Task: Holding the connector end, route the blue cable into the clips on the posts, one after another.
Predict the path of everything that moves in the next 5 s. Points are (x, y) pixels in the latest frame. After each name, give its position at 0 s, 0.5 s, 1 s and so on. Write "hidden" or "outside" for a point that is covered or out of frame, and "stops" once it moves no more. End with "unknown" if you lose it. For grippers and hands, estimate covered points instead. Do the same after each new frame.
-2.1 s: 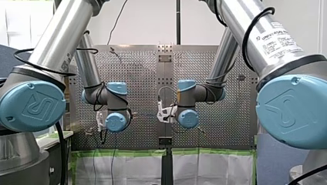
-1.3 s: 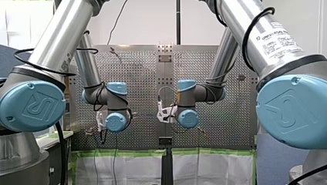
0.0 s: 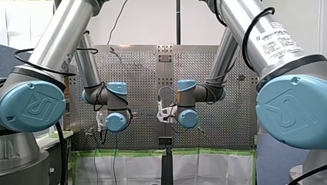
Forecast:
blue cable: (119, 134) (119, 134) (119, 134) (119, 134) (119, 135) (118, 137) (116, 140) (116, 139) (114, 133) (112, 128) (112, 118)
robot's left gripper: (129, 113) (129, 113) (129, 113) (129, 113) (129, 113) (129, 113) (126, 121) (125, 122) (124, 114) (121, 107) (119, 98)
robot's right gripper: (174, 110) (174, 110) (174, 110) (174, 110) (174, 112) (174, 123) (174, 124) (174, 124) (168, 111) (164, 96) (160, 74)

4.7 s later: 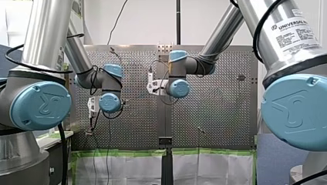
blue cable: (111, 124) (112, 113) (109, 106) (103, 100) (101, 96) (100, 94) (98, 94) (97, 94) stops
robot's left gripper: (120, 104) (120, 92) (119, 72) (115, 54) (112, 54) (106, 57) (108, 54) (105, 52) (104, 50) (103, 45) (103, 49)
robot's right gripper: (162, 87) (160, 67) (160, 63) (156, 60) (152, 52) (151, 46) (150, 44) (149, 42) (150, 43) (146, 46) (147, 45)

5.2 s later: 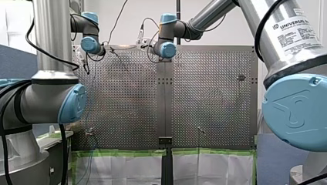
blue cable: (95, 94) (94, 94) (93, 94) (93, 94) (94, 95) (97, 97) (99, 98) stops
robot's right gripper: (147, 45) (147, 45) (148, 46) (149, 45) (151, 44) (151, 48) (151, 47) (152, 50) stops

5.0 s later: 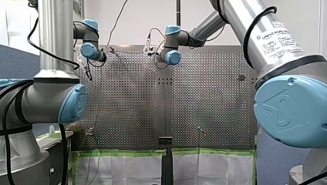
robot's left gripper: (104, 56) (107, 61) (104, 63) (109, 56) (111, 52) (111, 52) (110, 49) (109, 48) (108, 48) (110, 47) (116, 48)

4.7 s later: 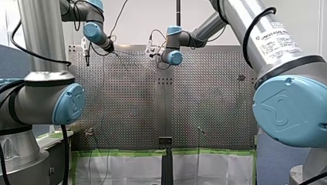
robot's left gripper: (112, 47) (118, 51) (120, 44) (123, 52) (127, 53) (126, 51) (125, 51) (126, 49) (126, 49) (132, 60) (138, 71)
robot's right gripper: (153, 54) (154, 54) (155, 54) (155, 54) (155, 55) (155, 56) (155, 56) (155, 56) (155, 57) (156, 65) (160, 78)

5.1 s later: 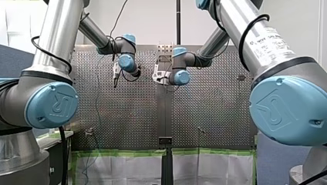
blue cable: (97, 98) (97, 96) (96, 89) (96, 82) (96, 76) (101, 75) (105, 74) (110, 76) (114, 79) (121, 84) (129, 87)
robot's left gripper: (140, 73) (142, 81) (147, 89) (149, 96) (151, 103) (154, 111) (159, 119) (163, 130) (166, 133) (172, 141) (180, 140)
robot's right gripper: (161, 80) (166, 87) (167, 98) (173, 104) (176, 111) (180, 118) (184, 125) (189, 136) (197, 144) (202, 144) (206, 144)

